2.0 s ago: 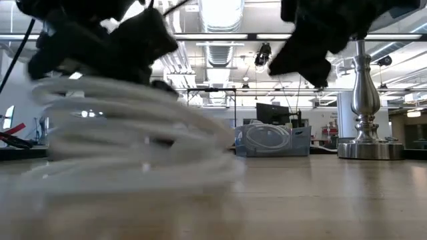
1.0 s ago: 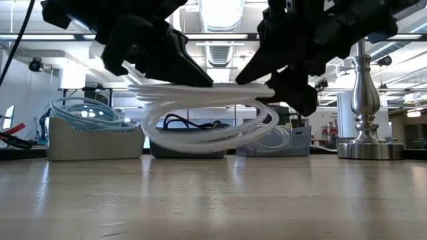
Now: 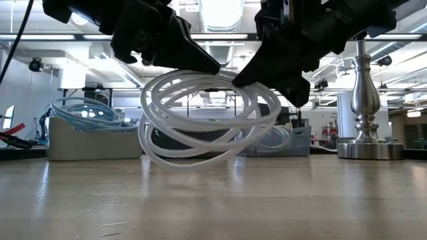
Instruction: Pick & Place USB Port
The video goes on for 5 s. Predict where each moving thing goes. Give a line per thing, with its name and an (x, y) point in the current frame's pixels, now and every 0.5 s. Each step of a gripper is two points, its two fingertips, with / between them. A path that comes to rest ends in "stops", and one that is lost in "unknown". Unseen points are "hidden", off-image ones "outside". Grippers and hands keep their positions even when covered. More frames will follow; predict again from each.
large coiled white USB cable: (209, 117) (237, 99) (257, 88) (261, 91) (263, 99) (265, 100) (267, 102) (263, 108) (258, 115) (255, 122) (261, 125)
robot's left gripper: (218, 67)/(218, 68) (215, 65)/(218, 66) (214, 67)/(217, 68) (213, 69)/(216, 70) (213, 69)/(216, 71) (213, 71)/(217, 73) (214, 72)/(217, 74) (215, 70)/(219, 72) (213, 73)/(217, 75) stops
robot's right gripper: (234, 85)/(235, 86) (248, 69)/(248, 69) (267, 65)/(267, 65) (277, 68)/(278, 68) (280, 84)/(281, 84) (281, 80)/(281, 80) (281, 81)/(282, 81) (272, 94)/(273, 93) (266, 96)/(266, 95) (258, 105)/(262, 104) (254, 100)/(263, 97)

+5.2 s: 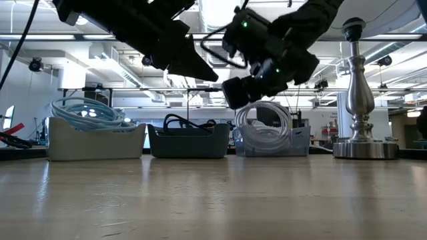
large coiled white USB cable: (264, 127) (274, 136) (272, 139) (272, 139) (270, 140) (268, 142) (267, 147) (267, 151) (271, 151) (275, 152) (276, 152)
dark green bin: (189, 141) (189, 141) (189, 141) (189, 141) (189, 141) (189, 141) (189, 141) (190, 141) (196, 141) (202, 141) (204, 141)
black cable: (189, 131) (189, 131) (189, 131) (189, 131) (189, 131) (189, 131) (189, 131) (189, 130) (193, 128) (196, 125) (197, 125)
robot's left gripper: (213, 75)/(216, 77) (216, 65)/(221, 66) (227, 63)/(232, 57) (252, 79)/(257, 73) (253, 123)/(260, 123) (246, 131)/(251, 131) (263, 134)/(263, 134) (261, 150)/(264, 151) (266, 153)/(267, 153) (277, 135)/(278, 134) (283, 126)/(286, 128)
robot's right gripper: (253, 95)/(260, 93) (241, 76)/(249, 73) (258, 36)/(264, 35) (322, 52)/(327, 54) (364, 90)/(368, 91) (365, 92)/(369, 93) (365, 92)/(368, 93) (365, 92)/(369, 93) (364, 91)/(367, 92) stops

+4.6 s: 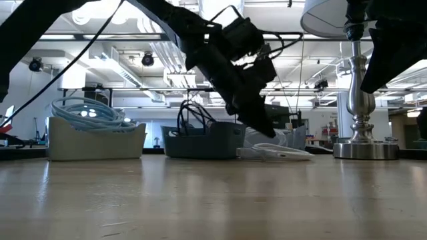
large coiled white USB cable: (276, 152) (276, 152) (275, 149) (271, 117) (266, 115) (263, 118) (265, 127) stops
robot's left gripper: (272, 135)/(274, 135) (282, 134)/(286, 136) (279, 159)/(283, 163) (290, 111)/(290, 111) (284, 86)/(285, 87) (274, 110)/(275, 110) (272, 113)/(278, 114) (254, 66)/(260, 61) (176, 28)/(175, 21) (133, 33)/(129, 25) (128, 53)/(126, 47)
robot's right gripper: (364, 91)/(367, 92) (362, 90)/(365, 91) (365, 90)/(367, 92) (367, 91)/(369, 93) (366, 91)/(368, 93) (367, 91)/(369, 93) (368, 91)/(369, 94) (352, 70)/(351, 72) (351, 38)/(347, 43) (366, 12)/(360, 18) (376, 21)/(368, 27)

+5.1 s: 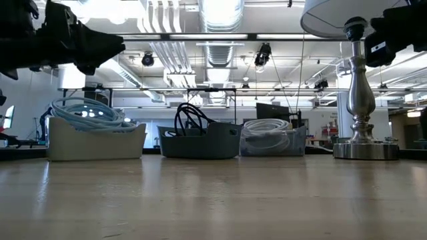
robot's left gripper: (127, 53)/(125, 47) (127, 57)/(127, 52) stops
robot's right gripper: (382, 17)/(373, 23) (382, 30)/(373, 36) stops

